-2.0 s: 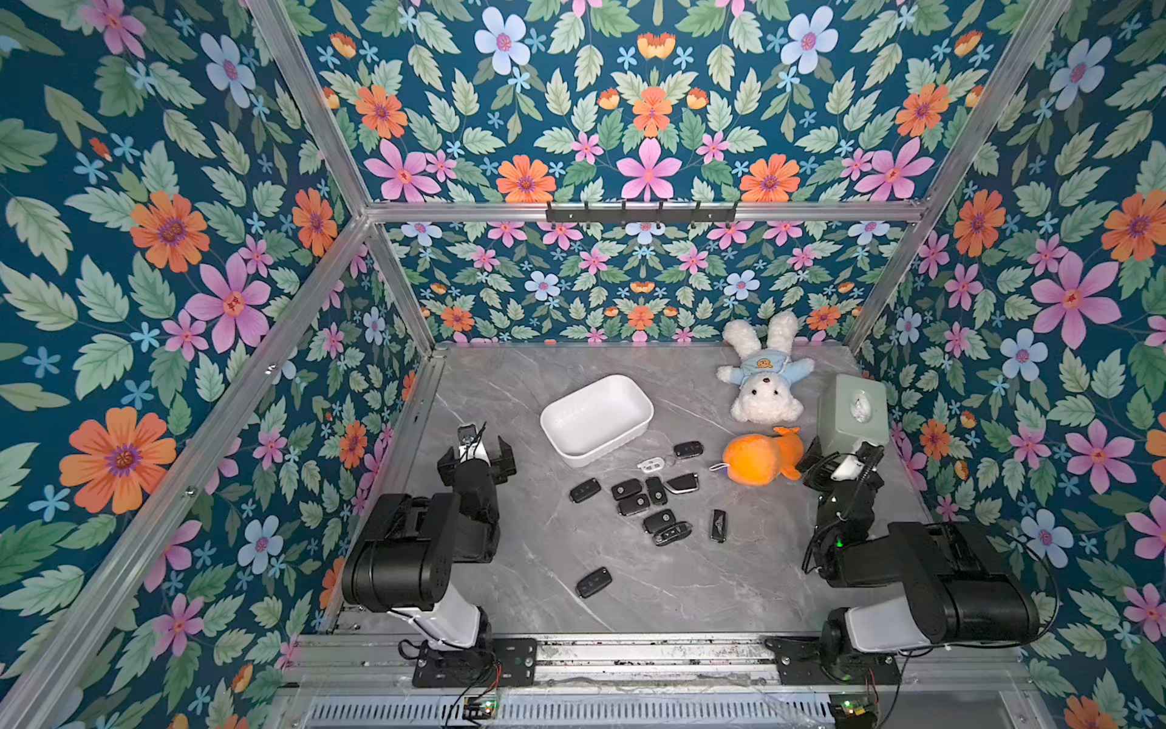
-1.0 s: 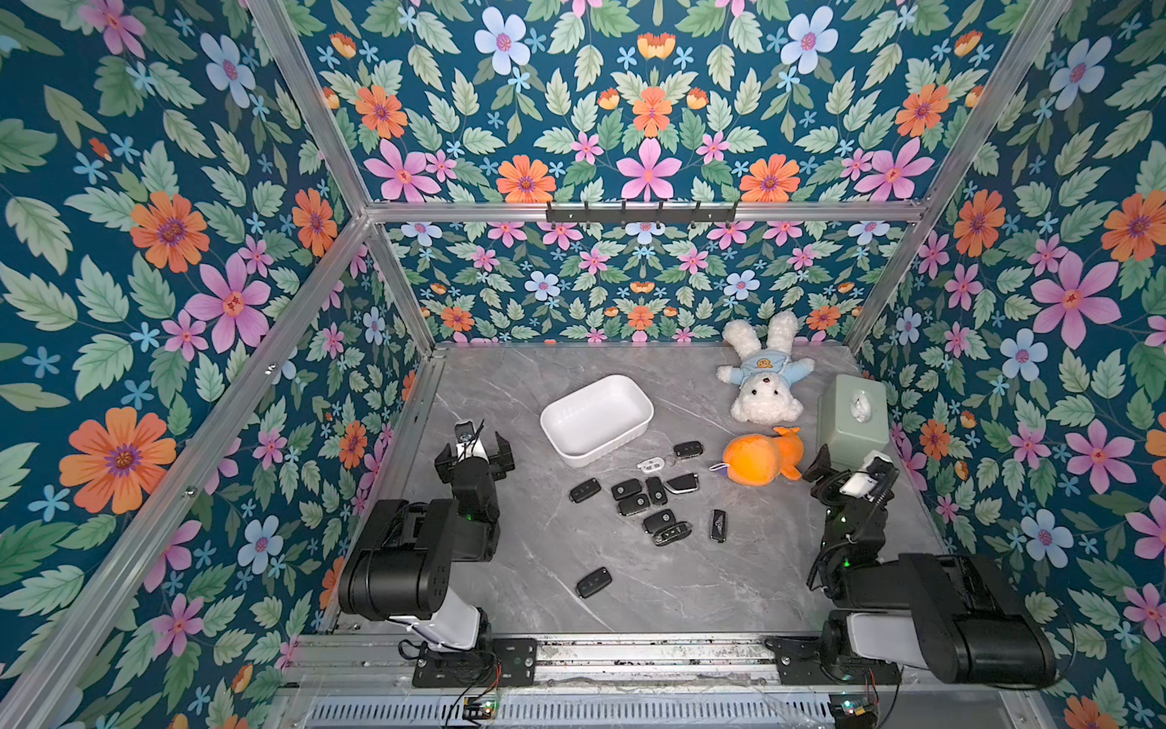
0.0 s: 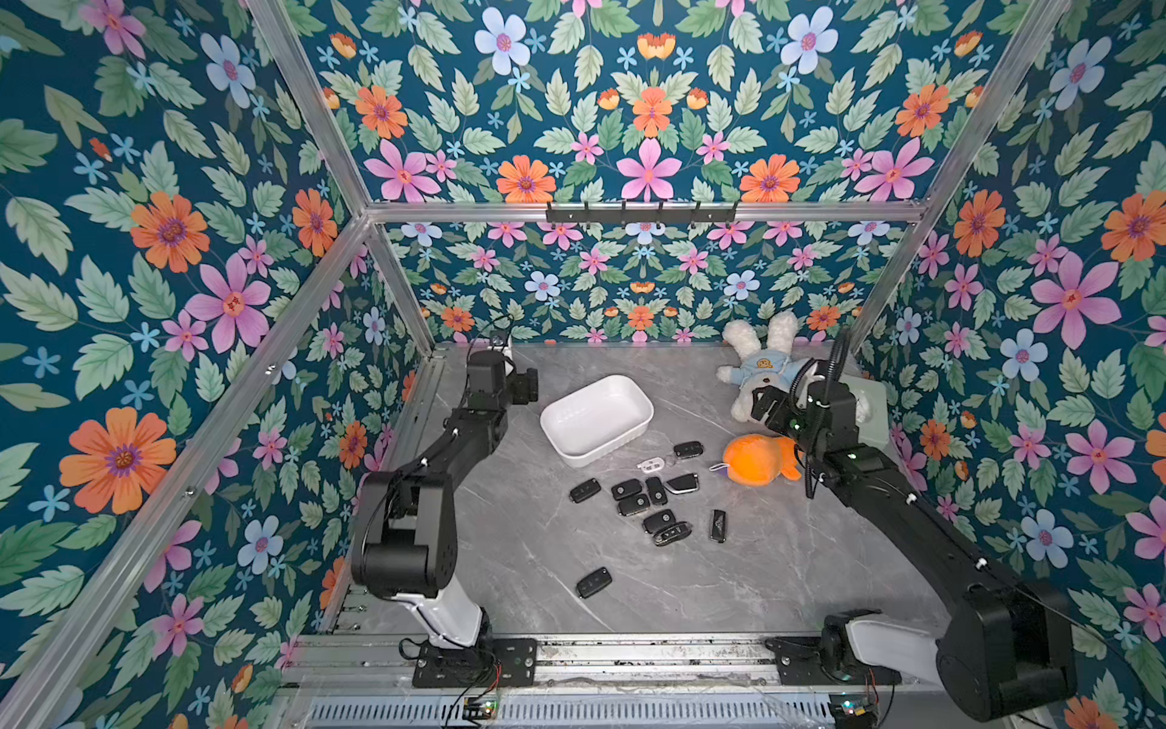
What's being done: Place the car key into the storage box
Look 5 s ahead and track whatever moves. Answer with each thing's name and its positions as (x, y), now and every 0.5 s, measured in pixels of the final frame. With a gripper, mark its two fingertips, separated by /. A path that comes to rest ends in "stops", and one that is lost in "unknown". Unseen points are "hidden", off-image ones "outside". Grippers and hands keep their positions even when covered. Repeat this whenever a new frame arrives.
left gripper: (517, 374)/(536, 370) (533, 390)/(547, 382) (548, 406)/(559, 393) (563, 423)/(570, 405) (567, 441)/(574, 425) (577, 453)/(584, 439) (590, 443)/(588, 418) (578, 441)/(567, 414) (573, 449)/(561, 421) stops
right gripper: (754, 392)/(765, 414) (737, 397)/(748, 418) (720, 403)/(731, 422) (703, 408)/(714, 426) (685, 419)/(700, 436) (676, 434)/(693, 449) (673, 444)/(694, 460) (672, 443)/(696, 463) (672, 443)/(697, 458) stops

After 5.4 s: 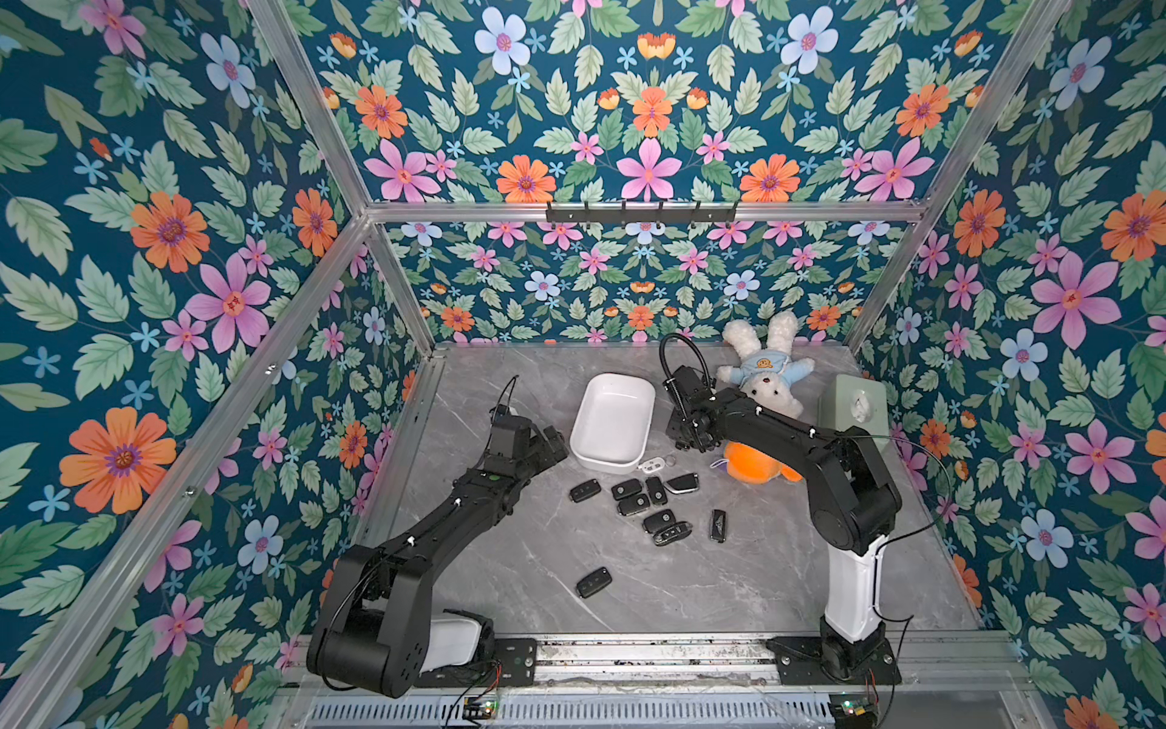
black car key: (687, 441) hidden hidden hidden (625, 448) (625, 448) (625, 448) (625, 448) (621, 447) stops
right gripper: (676, 436)/(692, 448) (627, 414)/(643, 425) (607, 434)/(623, 445) (610, 442)/(628, 453) (617, 446)/(637, 458) (639, 435)/(664, 450) (658, 452)/(683, 468) (653, 459)/(678, 477) (645, 459)/(670, 477) (639, 459)/(664, 477) (636, 458)/(660, 474)

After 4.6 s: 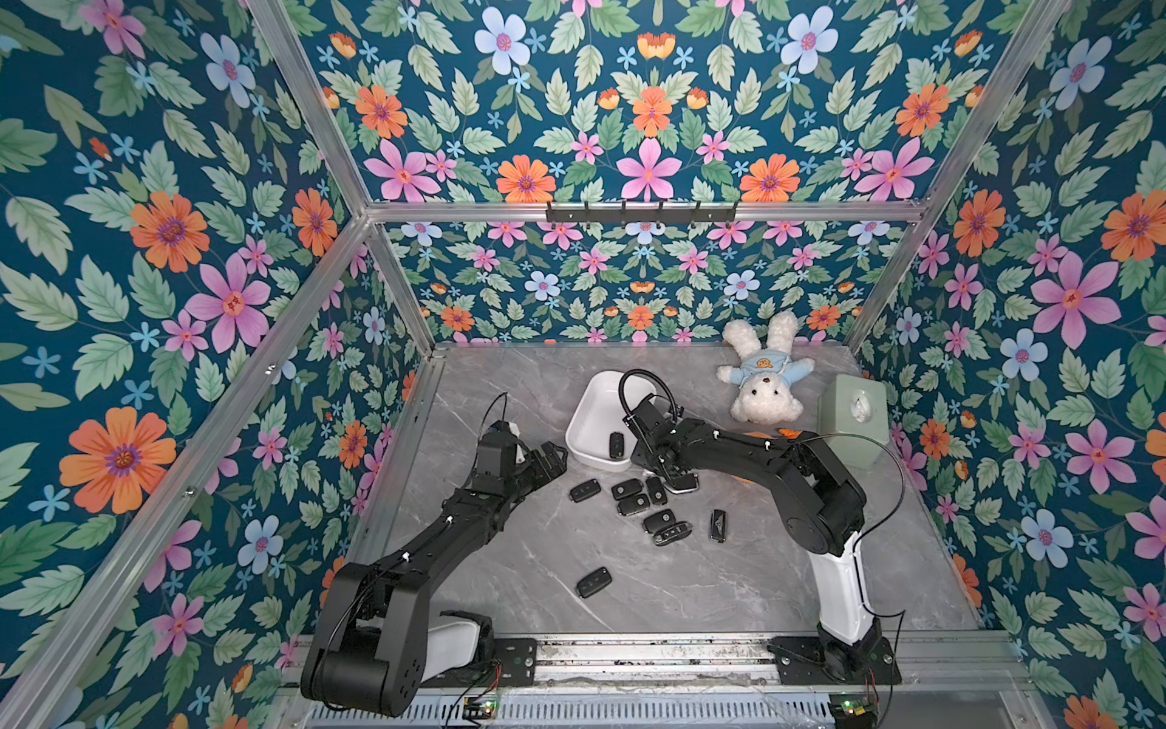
left gripper: (567, 467)/(552, 441) (567, 467)/(552, 441) (565, 465)/(550, 439) (564, 465)/(548, 439) (563, 465)/(548, 439) (562, 465)/(546, 439) (560, 464)/(544, 438) (558, 462)/(542, 436) (556, 461)/(541, 436) (556, 442)/(543, 417) (567, 411)/(556, 390)
right gripper: (638, 459)/(663, 476) (636, 457)/(659, 474) (639, 459)/(658, 472) (643, 461)/(656, 470) (643, 457)/(656, 466) (652, 443)/(665, 453) (635, 416)/(648, 427) (609, 402)/(622, 413) (603, 414)/(618, 425) (602, 412)/(622, 425) (620, 401)/(638, 416)

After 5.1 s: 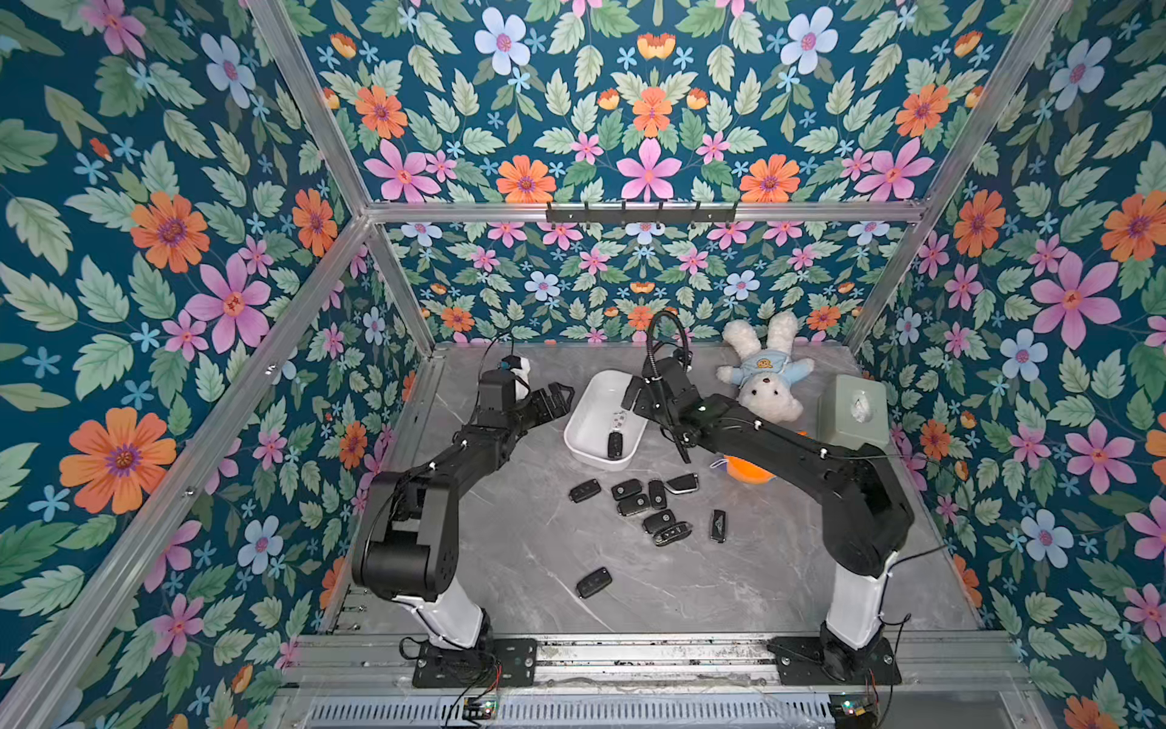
white storage box: (610, 419) (610, 419) (620, 422) (635, 427) stops
black car key: (614, 445) (614, 445) (623, 448) (637, 455) stops
white car key: (618, 417) (618, 417) (626, 421) (640, 426) stops
left gripper: (570, 405)/(559, 385) (590, 395)/(576, 383) (614, 401)/(600, 390) (624, 399)/(610, 389) (609, 419)/(603, 405) (586, 481)/(598, 459) (585, 502)/(602, 480) (589, 504)/(602, 488) (584, 498)/(597, 484) (582, 487)/(594, 472) (602, 451)/(613, 435)
right gripper: (625, 399)/(641, 414) (672, 414)/(681, 434) (686, 429)/(693, 451) (690, 434)/(698, 458) (684, 441)/(694, 465) (673, 452)/(685, 475) (664, 454)/(677, 478) stops

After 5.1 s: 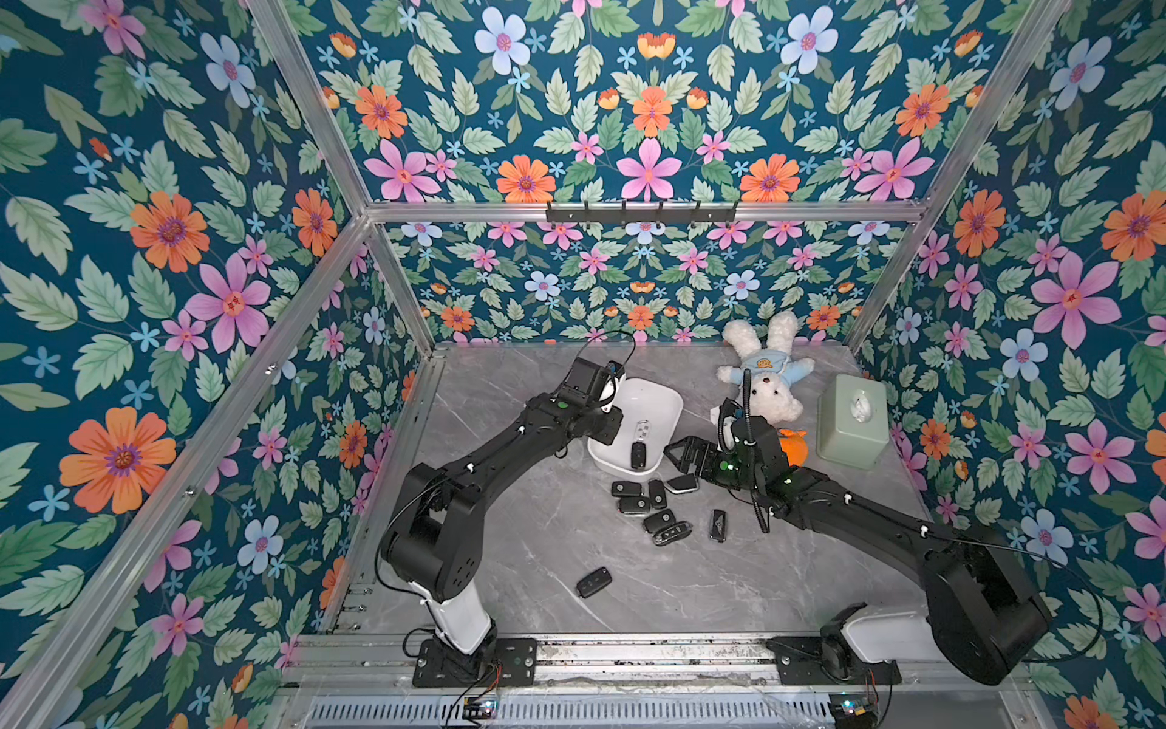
left gripper: (607, 443)/(618, 426) (618, 440)/(629, 424) (619, 449)/(632, 433) (615, 457)/(636, 433) (612, 457)/(632, 429) (609, 463)/(624, 430) (611, 526)/(628, 491) (617, 578)/(634, 546) (614, 599)/(633, 569) (604, 602)/(621, 579) (603, 600)/(618, 583)
right gripper: (663, 448)/(678, 472) (669, 451)/(684, 474) (673, 451)/(687, 475) (674, 449)/(689, 472) (673, 452)/(688, 475) (672, 457)/(686, 480) (667, 473)/(682, 496) (666, 490)/(683, 513) (673, 503)/(691, 523) stops

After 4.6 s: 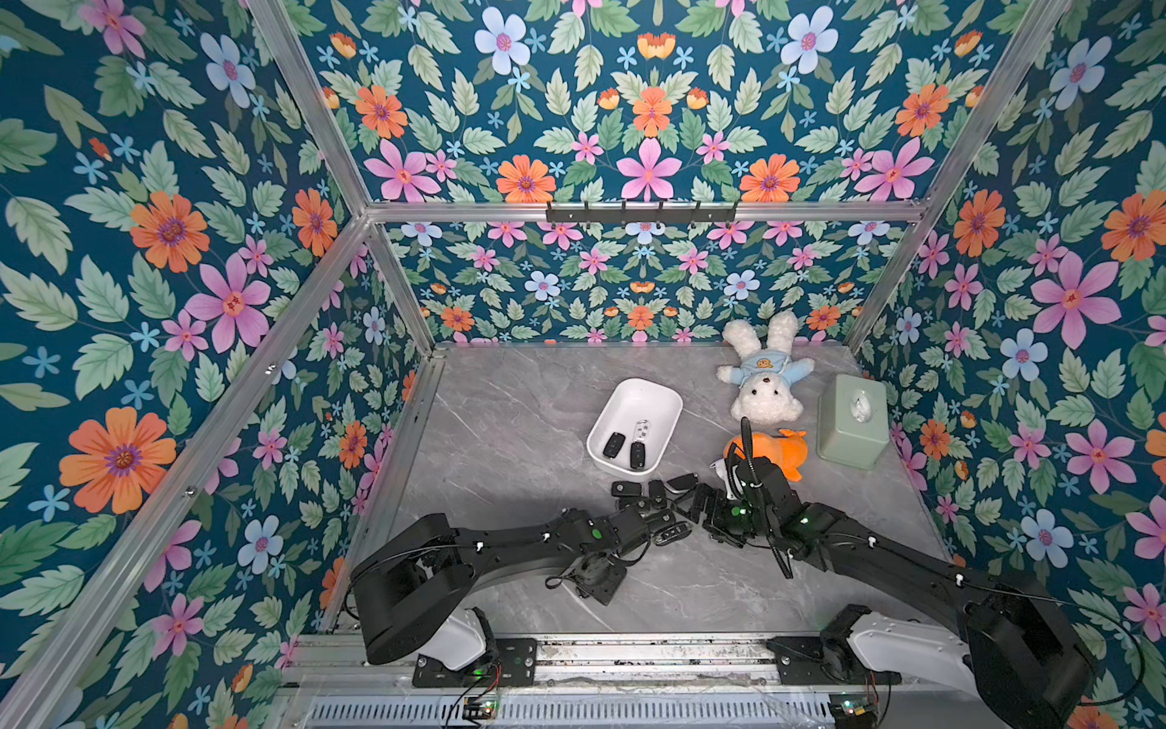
black car key: (594, 581) (596, 587) hidden hidden hidden hidden (627, 419) stops
left gripper: (603, 601)/(619, 581) (603, 600)/(618, 583) (614, 570)/(627, 554) (621, 477)/(632, 459) (627, 449)/(639, 432) (633, 420)/(645, 405) (630, 422)/(644, 408) (626, 429)/(646, 406) (639, 410)/(652, 381) (633, 441)/(644, 415) (623, 459)/(633, 433)
right gripper: (672, 501)/(691, 521) (667, 499)/(685, 519) (663, 485)/(680, 507) (667, 481)/(689, 492) (677, 471)/(695, 487) (687, 461)/(702, 482) (691, 459)/(706, 481) (694, 459)/(708, 483) (699, 461)/(712, 483) (706, 478)/(717, 497) (706, 495)/(719, 512)

